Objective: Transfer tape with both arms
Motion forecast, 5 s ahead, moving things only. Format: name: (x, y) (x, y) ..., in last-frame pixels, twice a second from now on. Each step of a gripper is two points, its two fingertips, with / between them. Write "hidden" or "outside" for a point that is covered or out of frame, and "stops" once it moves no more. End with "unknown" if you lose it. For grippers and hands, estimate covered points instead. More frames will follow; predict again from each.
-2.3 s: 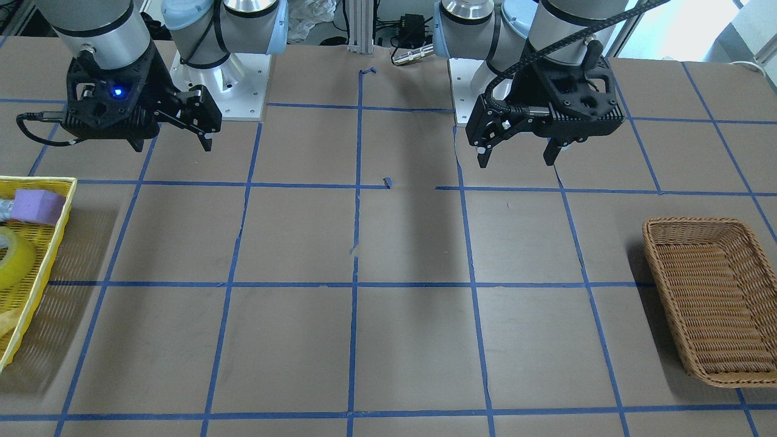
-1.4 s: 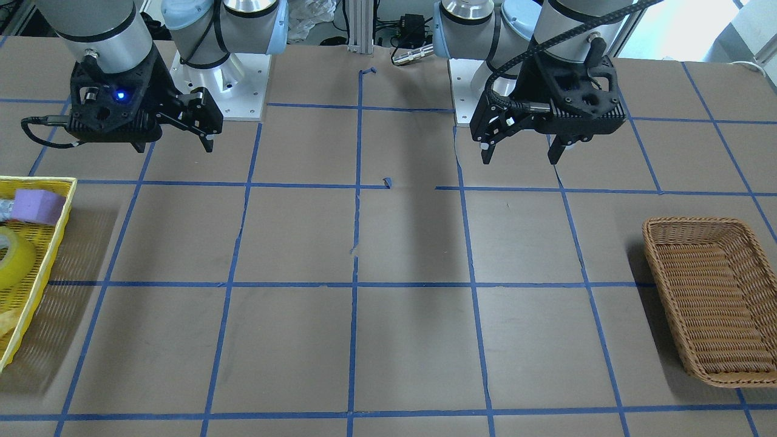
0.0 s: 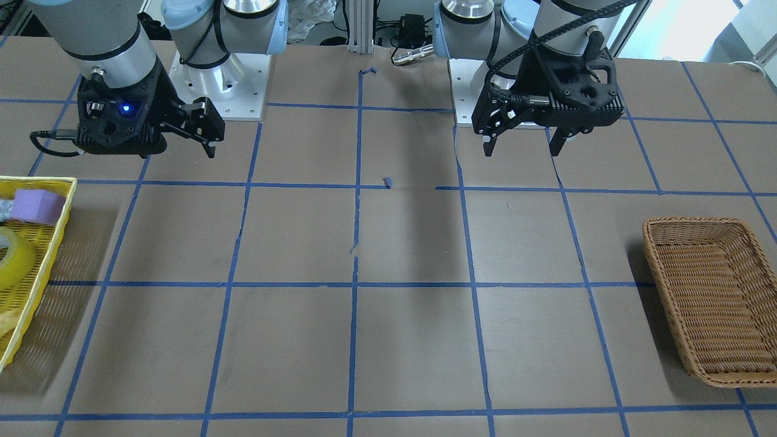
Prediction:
yellow tape roll: (6, 257) (6, 257) (6, 257) (6, 257) (6, 257) (6, 257) (6, 257) hidden hidden hidden (137, 272)
robot's right gripper: (211, 154)/(150, 154) (211, 153)/(150, 153) (206, 157)/(145, 157) (104, 210)/(42, 203) outside outside (19, 279)/outside (10, 273)/outside outside (24, 265)/(12, 261) (208, 269)/(195, 267)

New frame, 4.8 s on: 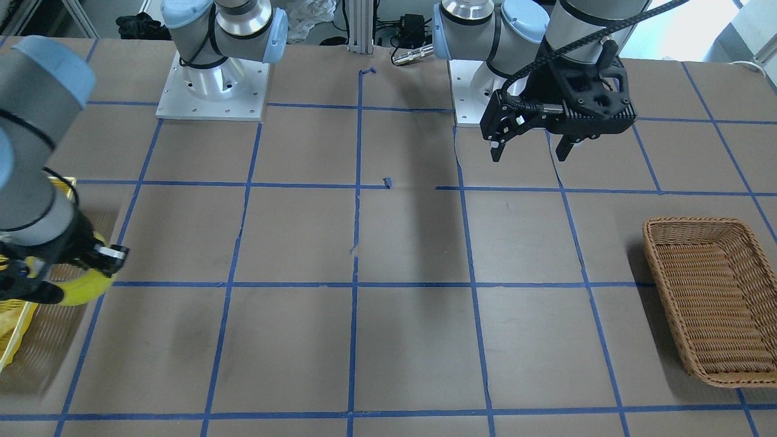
yellow tape roll: (75, 271) (204, 274) (333, 277) (350, 280) (353, 280) (354, 279) (354, 279) (354, 279) (407, 285) (474, 293) (541, 297)
robot's left gripper: (555, 158)/(496, 159) (569, 175)/(509, 171) (592, 208)/(537, 206) (582, 255)/(534, 257) (497, 249)/(458, 265) (435, 240)/(402, 262) (402, 243)/(371, 266) (382, 248)/(353, 273) (368, 268)/(360, 274) (432, 300)/(422, 305) (589, 289)/(578, 291)
robot's right gripper: (113, 272)/(99, 269) (295, 264)/(284, 261) (362, 280)/(352, 276) (379, 286)/(370, 282) (390, 296)/(359, 284) (321, 282)/(273, 269) (258, 214)/(200, 210) (246, 186)/(186, 189) (210, 192)/(150, 191) (206, 189)/(144, 187) (203, 188)/(141, 186)

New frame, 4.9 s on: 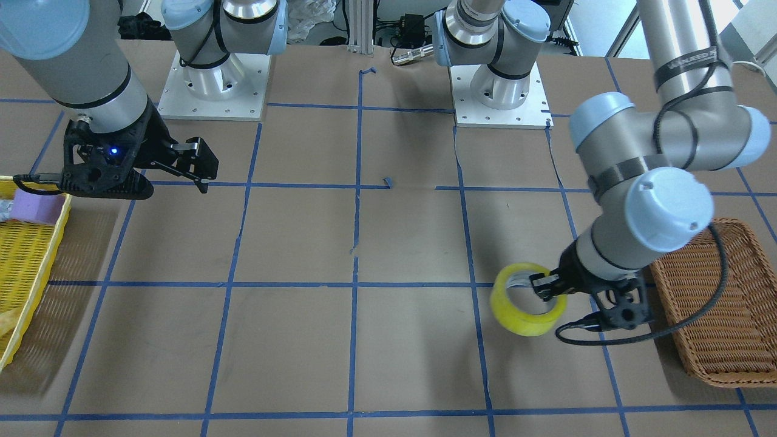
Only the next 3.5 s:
yellow tape roll: (528, 299) (598, 293) (667, 287) (728, 282) stops
robot's left gripper: (556, 293)/(545, 295) (711, 258)/(698, 258) (752, 261)/(739, 261) (763, 269)/(743, 267) outside/(735, 258) (719, 214)/(654, 210) (581, 163)/(518, 168) (544, 155)/(481, 157)
robot's right gripper: (204, 188)/(142, 185) (203, 188)/(141, 185) (204, 186)/(143, 184) (203, 189)/(141, 187) (202, 189)/(140, 186) (202, 186)/(140, 184) (200, 161)/(137, 159) (197, 153)/(132, 150)

